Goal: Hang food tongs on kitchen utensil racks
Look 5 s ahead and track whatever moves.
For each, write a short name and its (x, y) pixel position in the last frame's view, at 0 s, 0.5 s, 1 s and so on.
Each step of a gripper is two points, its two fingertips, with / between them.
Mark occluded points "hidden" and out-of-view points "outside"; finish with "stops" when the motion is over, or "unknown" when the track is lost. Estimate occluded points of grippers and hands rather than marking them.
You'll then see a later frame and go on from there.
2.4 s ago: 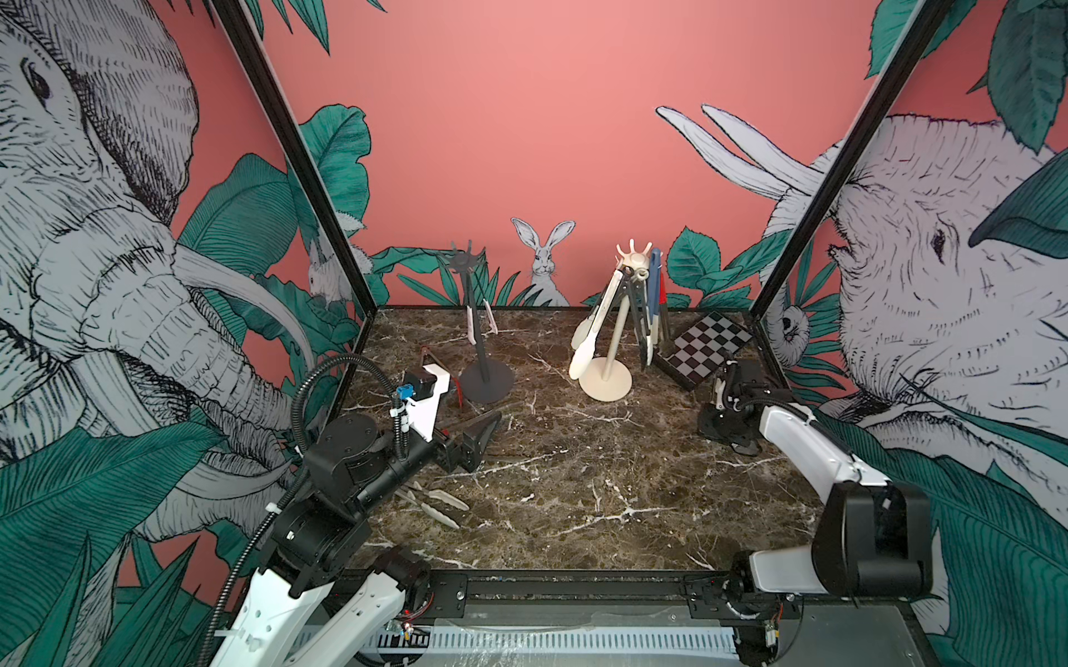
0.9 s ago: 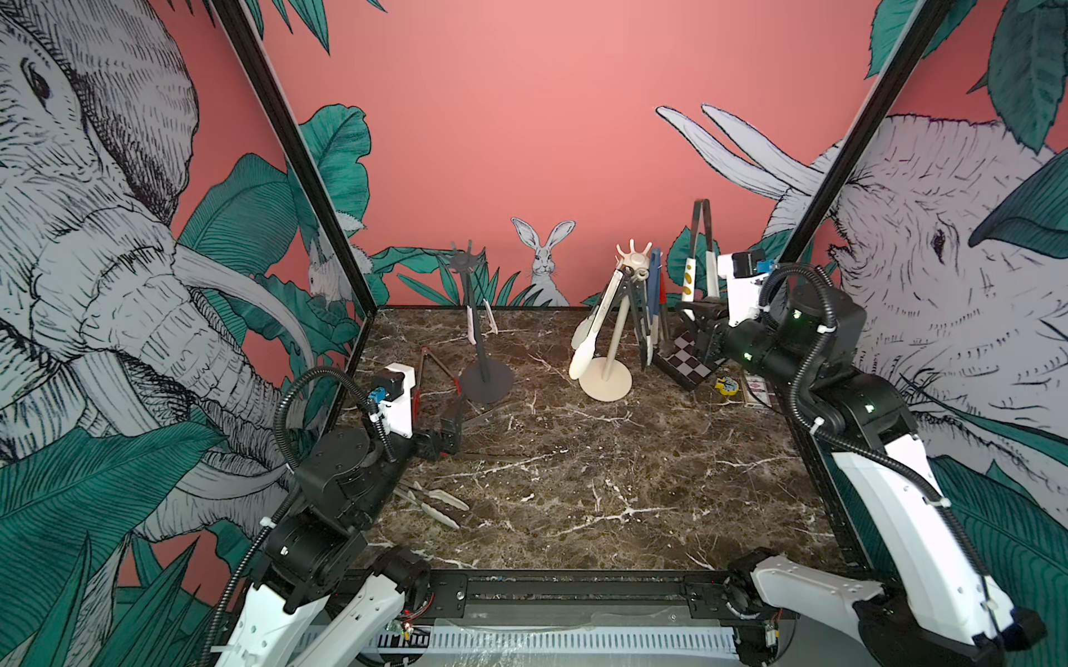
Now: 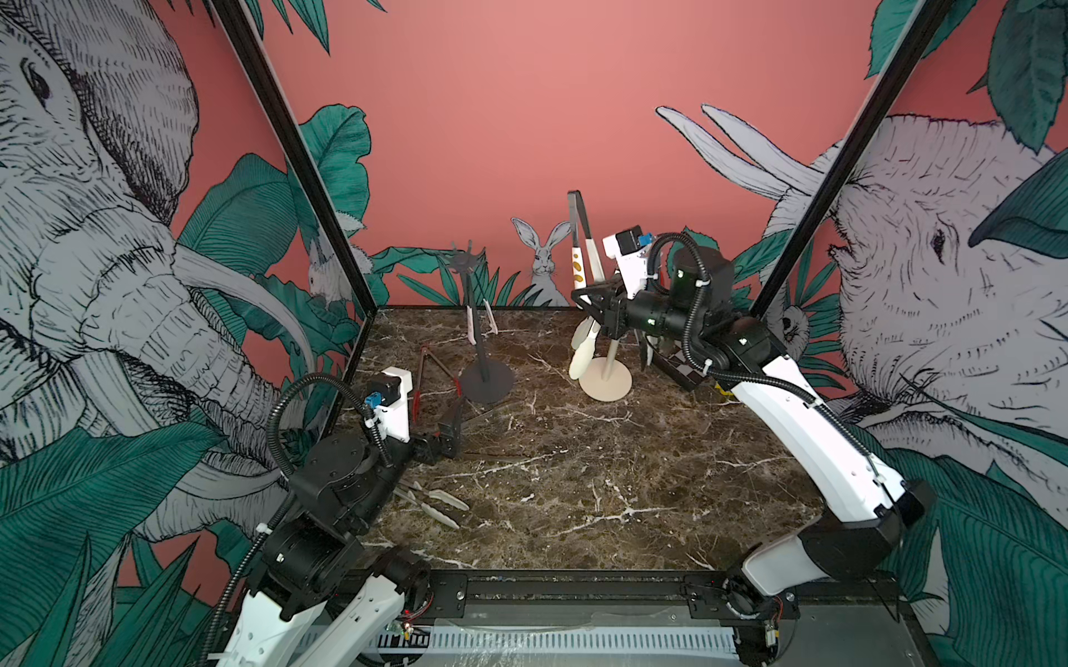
white-tipped tongs with yellow pattern: (584, 243) (545, 243) (519, 249) (508, 263) (500, 280) (494, 294) stops
robot's left gripper: (411, 382)/(464, 396) (411, 383)/(464, 397) (407, 388)/(460, 402) (405, 389)/(458, 402) (405, 389)/(458, 402) (405, 389)/(458, 402) (405, 390)/(459, 403) (412, 399)/(463, 404) (408, 412)/(459, 410) (393, 421)/(440, 407) (401, 417)/(446, 403)
robot's right gripper: (571, 295)/(572, 295) (537, 293)/(538, 292) (514, 297)/(515, 296) (500, 308)/(501, 308) (497, 319)/(497, 319) (498, 334)/(498, 333) (496, 341)/(499, 339) (501, 362)/(515, 356) (523, 365)/(546, 354) (542, 367)/(565, 353) (554, 384)/(577, 369)

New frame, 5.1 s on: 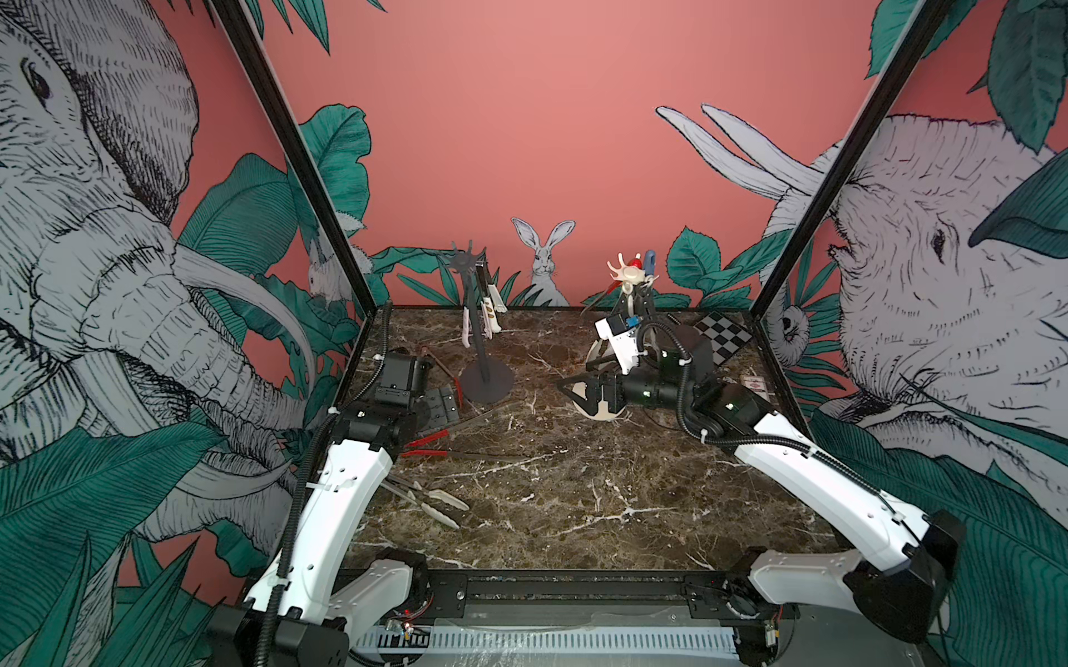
steel tongs with red tips: (434, 384) (434, 384) (434, 384) (434, 384) (434, 384) (434, 384) (434, 385) (428, 378) (425, 371) (426, 366) (435, 362)
robot's left gripper: (402, 415)/(446, 401) (394, 416)/(435, 399) (380, 401)/(415, 388) (394, 391)/(419, 387) (403, 390)/(422, 389) (412, 392)/(423, 391) (421, 393)/(423, 393) (417, 384)/(419, 384) (405, 381)/(407, 382) (408, 377)/(410, 377) (416, 369)/(418, 370)
robot's right gripper: (559, 385)/(582, 370) (576, 394)/(599, 376) (590, 400)/(612, 383) (600, 396)/(621, 378) (603, 395)/(624, 378) stops

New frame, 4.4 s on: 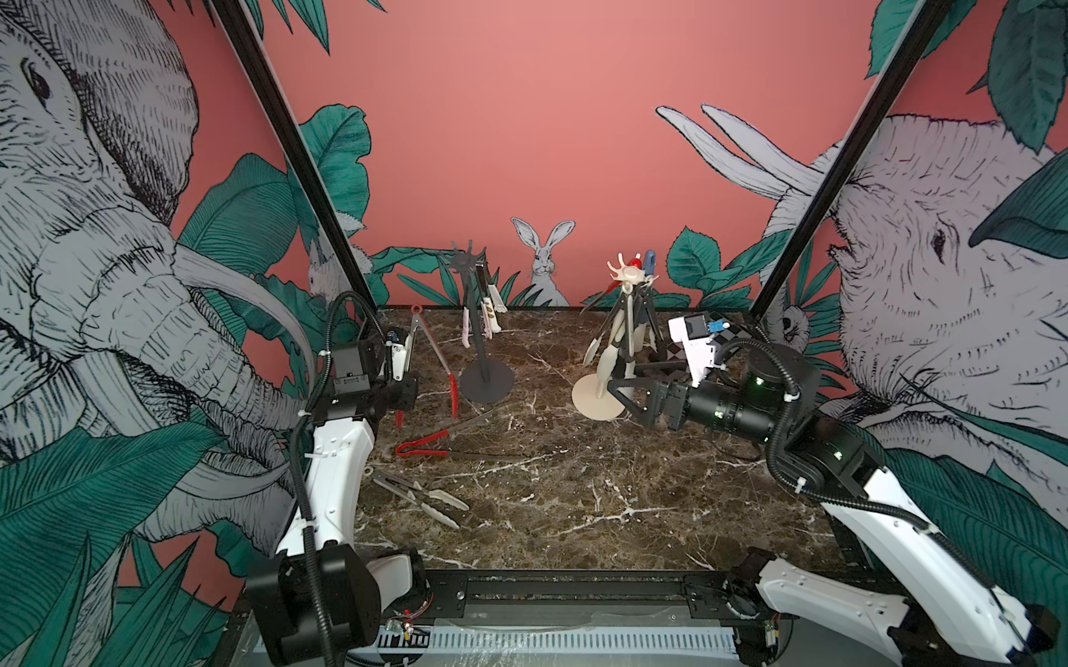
steel tongs with red tips: (424, 367) (434, 362) (441, 359) (451, 354) (449, 345) (452, 342) (458, 337) (464, 326) (471, 315) stops
robot's left gripper: (407, 379)/(409, 380) (415, 371)/(417, 371) (424, 362)/(426, 363) (434, 355)/(436, 357) (435, 349)/(437, 350) (438, 344)/(440, 345) (441, 347)/(443, 348) (414, 340)/(447, 351) (387, 353)/(426, 347) (391, 404)/(425, 378) (413, 440)/(443, 410)

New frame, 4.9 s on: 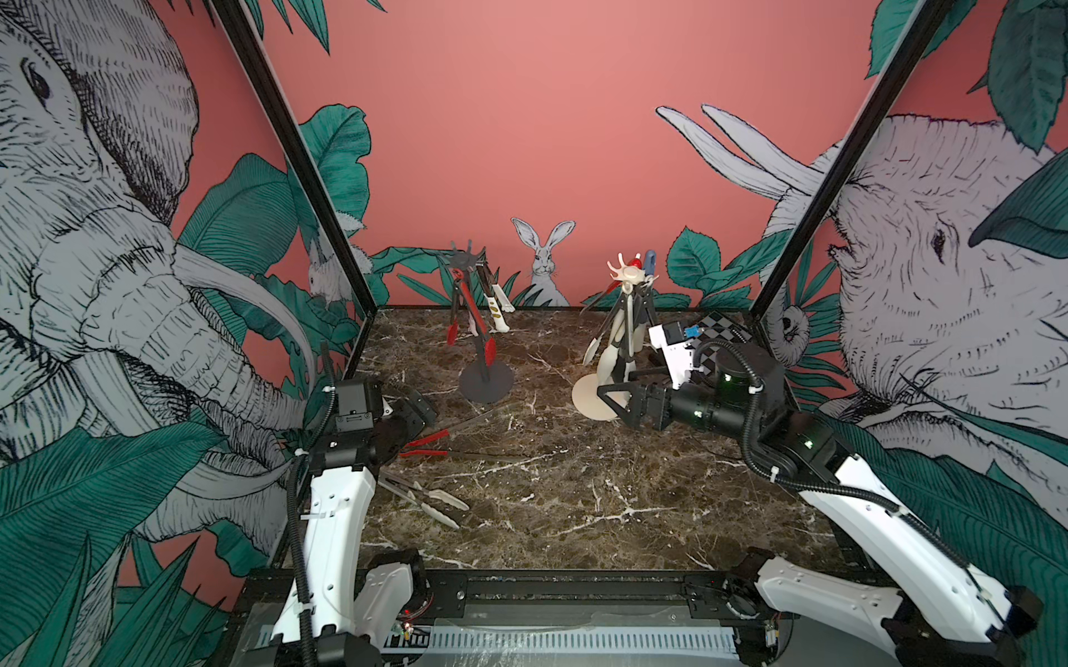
robot's left gripper: (405, 436)/(435, 405) (425, 462)/(452, 430) (432, 476)/(453, 446) (436, 473)/(451, 450) (441, 469)/(452, 449) (444, 466)/(451, 454) (446, 449)/(449, 445) (439, 460)/(452, 442) (443, 460)/(452, 444) (447, 456)/(447, 455) (443, 439)/(443, 439)

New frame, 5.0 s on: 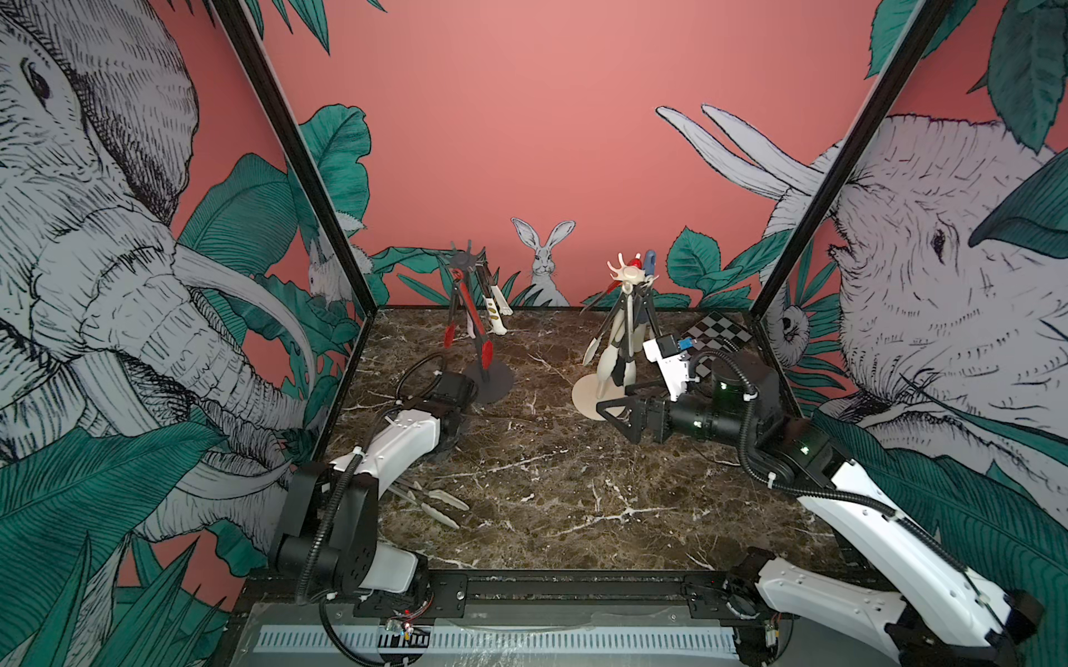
red-handled steel tongs: (444, 432) (436, 417) (432, 395) (429, 373) (431, 351) (435, 334) stops
robot's left gripper: (442, 439)/(443, 439) (423, 423)/(423, 422) (398, 401)/(398, 401) (403, 369)/(404, 369) (412, 342)/(412, 342) (425, 327)/(426, 327) (424, 317)/(424, 317) (427, 318)/(428, 318) (427, 316)/(428, 316) (434, 323)/(434, 324) (437, 333)/(437, 334)

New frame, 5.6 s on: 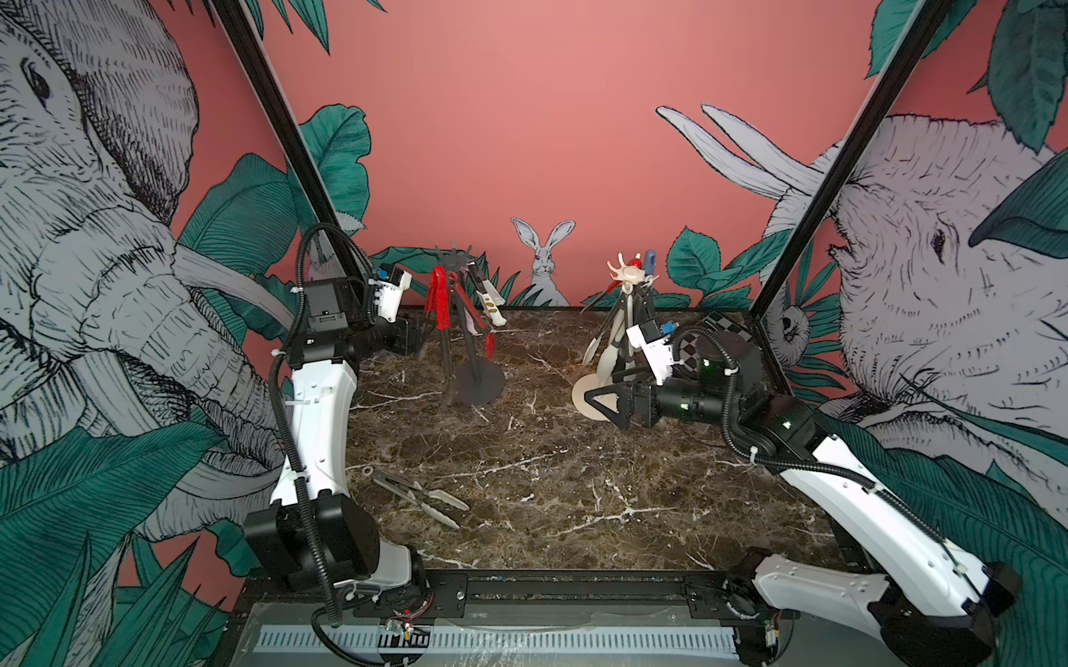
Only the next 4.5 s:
robot's left gripper: (412, 318)/(433, 324) (372, 315)/(409, 311) (361, 368)/(403, 347) (373, 441)/(410, 410) (385, 477)/(417, 442) (401, 506)/(424, 475) (404, 511)/(418, 491) (406, 511)/(417, 494) (408, 508)/(416, 496) (411, 502)/(413, 499)

